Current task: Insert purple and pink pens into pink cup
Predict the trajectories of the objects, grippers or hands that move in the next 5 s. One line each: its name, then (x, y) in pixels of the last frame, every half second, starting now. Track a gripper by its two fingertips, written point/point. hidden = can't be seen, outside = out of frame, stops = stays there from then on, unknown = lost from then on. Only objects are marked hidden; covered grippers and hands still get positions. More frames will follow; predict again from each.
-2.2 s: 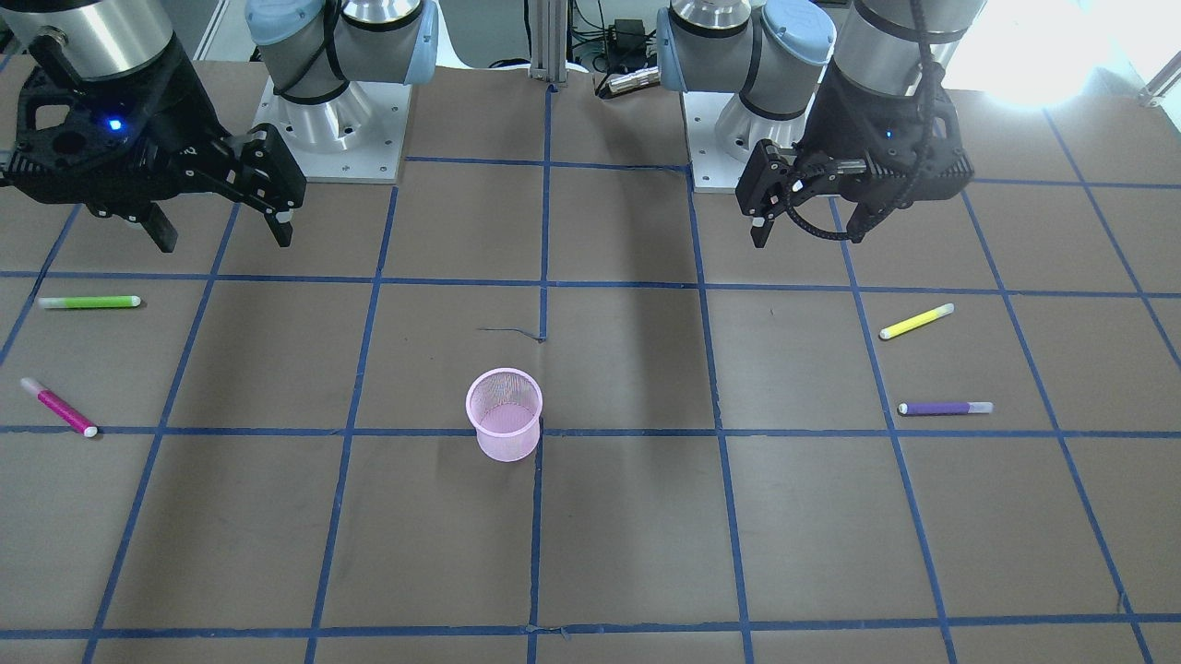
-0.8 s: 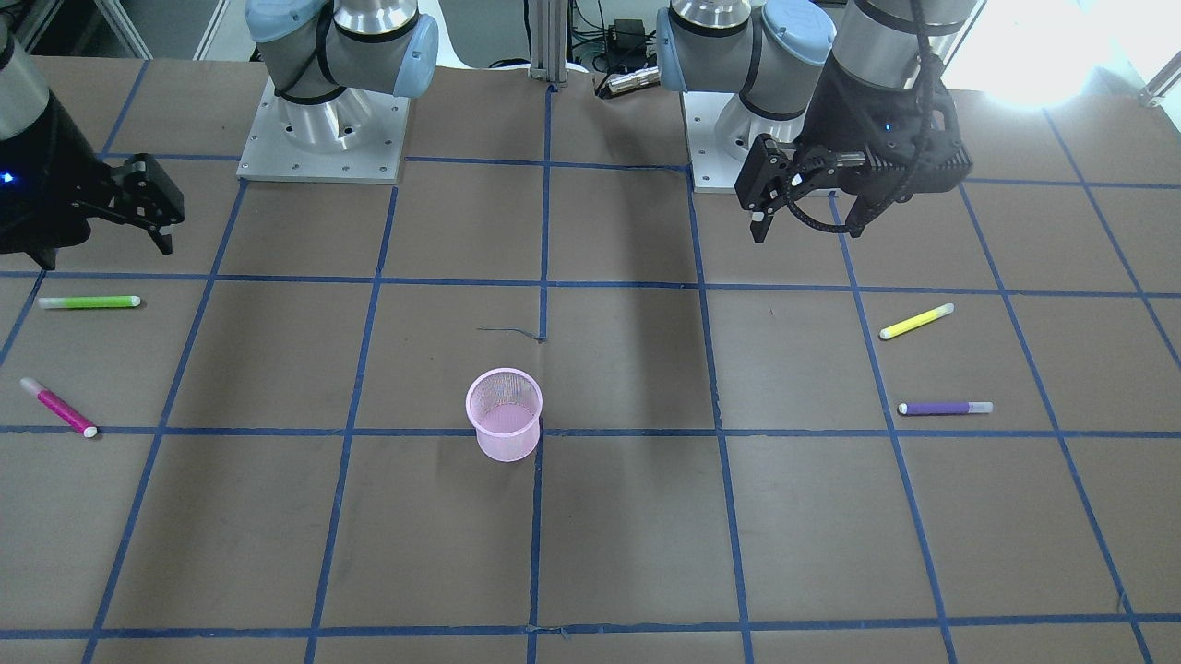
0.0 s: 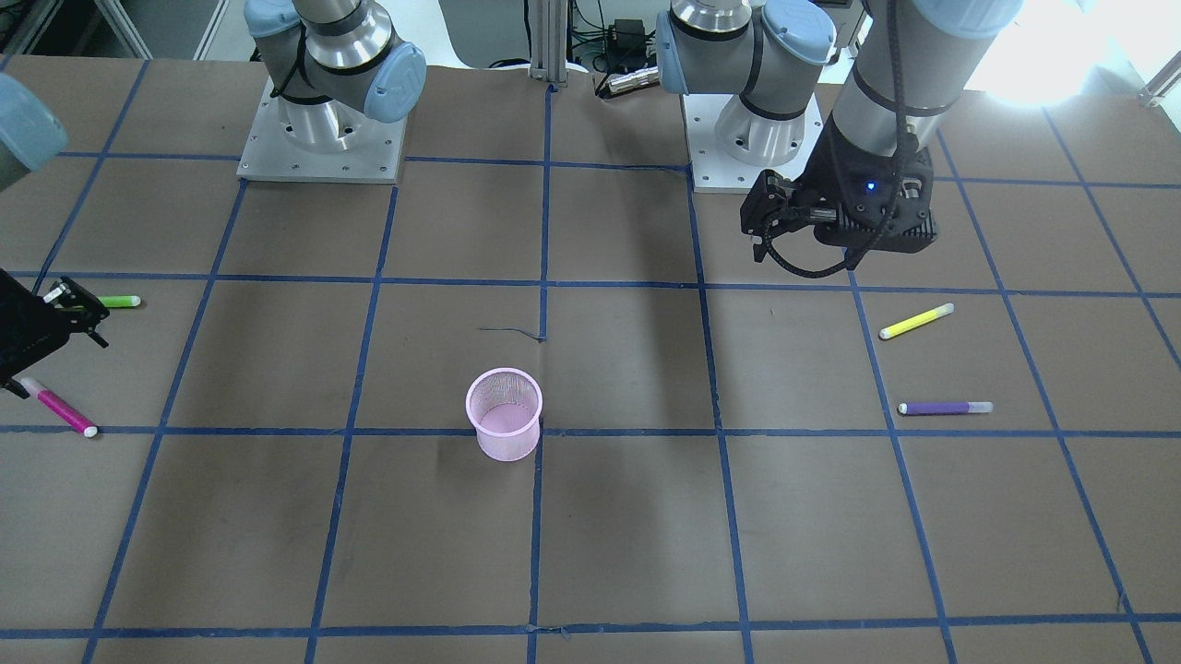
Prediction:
pink pen: (59, 408) (59, 408) (59, 408) (59, 408) (59, 408) (65, 408) (168, 412) (272, 416) (373, 420) (425, 413) (476, 405)
robot's left gripper: (844, 266)/(761, 258) (864, 290)/(794, 253) (912, 321)/(868, 262) (947, 364)/(917, 302) (924, 416)/(904, 354) (915, 439)/(906, 378) (916, 449)/(903, 390) (916, 439)/(901, 382) (918, 432)/(904, 384) (916, 416)/(911, 401) (919, 412)/(917, 407)
robot's right gripper: (101, 345)/(27, 390) (104, 390)/(39, 439) (106, 399)/(47, 446) (113, 403)/(61, 446) (107, 413)/(75, 439) (85, 423)/(73, 432) (65, 448)/(50, 458) (229, 454)/(214, 466) (394, 434)/(379, 445) (468, 409)/(454, 419) (500, 407)/(486, 416)

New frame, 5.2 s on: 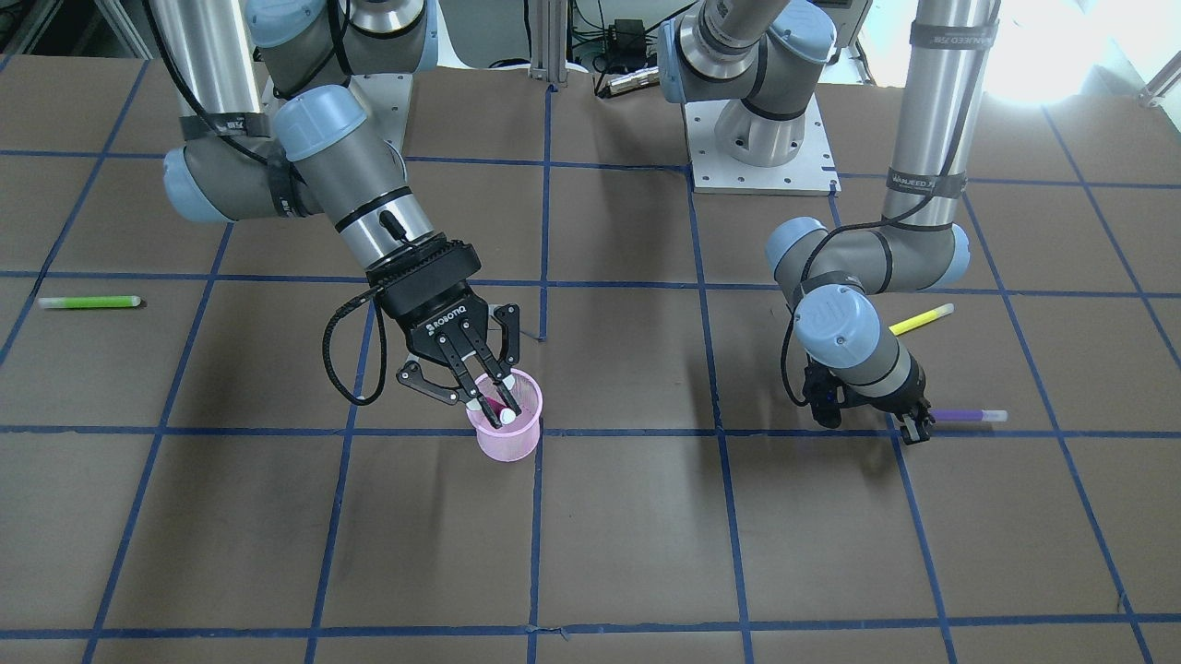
purple pen: (960, 415) (986, 444) (954, 454) (874, 445) (758, 421) (641, 398) (560, 388) (498, 385) (499, 394) (500, 403) (500, 413)
robot's left gripper: (926, 417)/(924, 412) (951, 440)/(949, 434) (925, 459)/(922, 454) (871, 429)/(867, 423) (774, 406)/(770, 399) (652, 385)/(647, 378) (540, 374)/(535, 367) (497, 376)/(491, 368) (508, 392)/(475, 352) (532, 407)/(482, 346) (536, 411)/(485, 351)
robot's right gripper: (514, 412)/(500, 422) (533, 418)/(519, 427) (531, 409)/(518, 418) (542, 400)/(487, 436) (458, 461)/(371, 505) (319, 449)/(222, 480) (266, 336)/(162, 354) (248, 282)/(143, 291) stops

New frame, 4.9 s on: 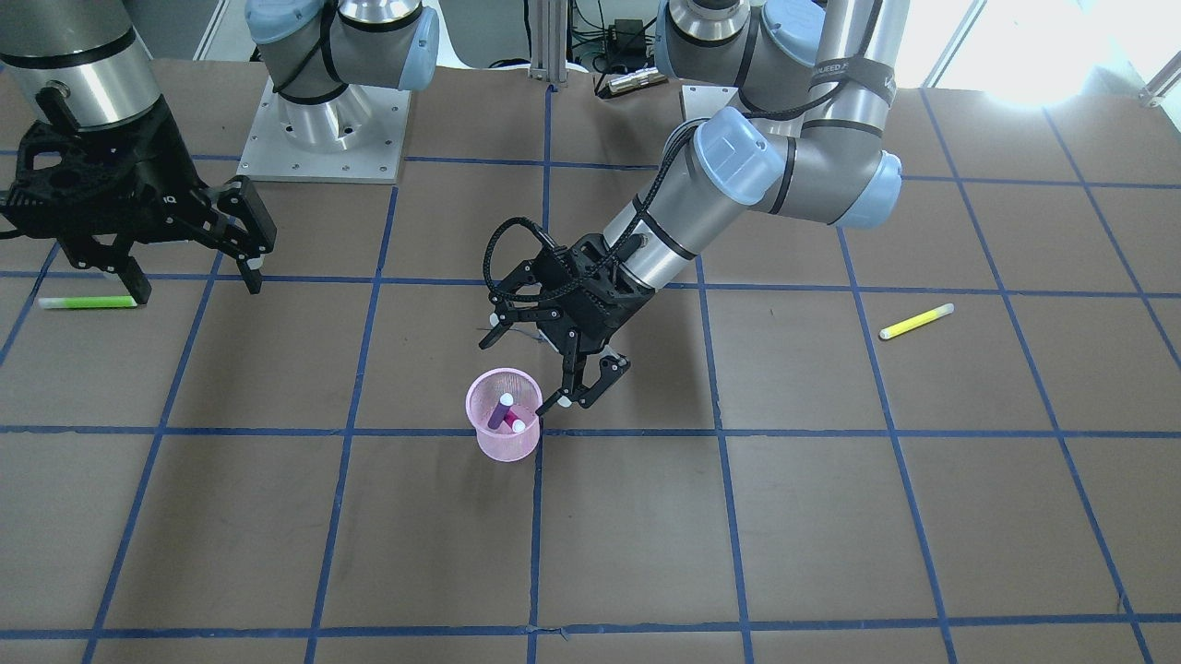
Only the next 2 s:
robot's left gripper: (536, 410)/(485, 350) (543, 420)/(490, 361) (595, 408)/(525, 348) (708, 304)/(627, 269) (800, 250)/(720, 243)
robot's right gripper: (253, 287)/(150, 297) (252, 288)/(149, 297) (240, 271)/(135, 276) (249, 216)/(147, 211) (281, 211)/(180, 204)

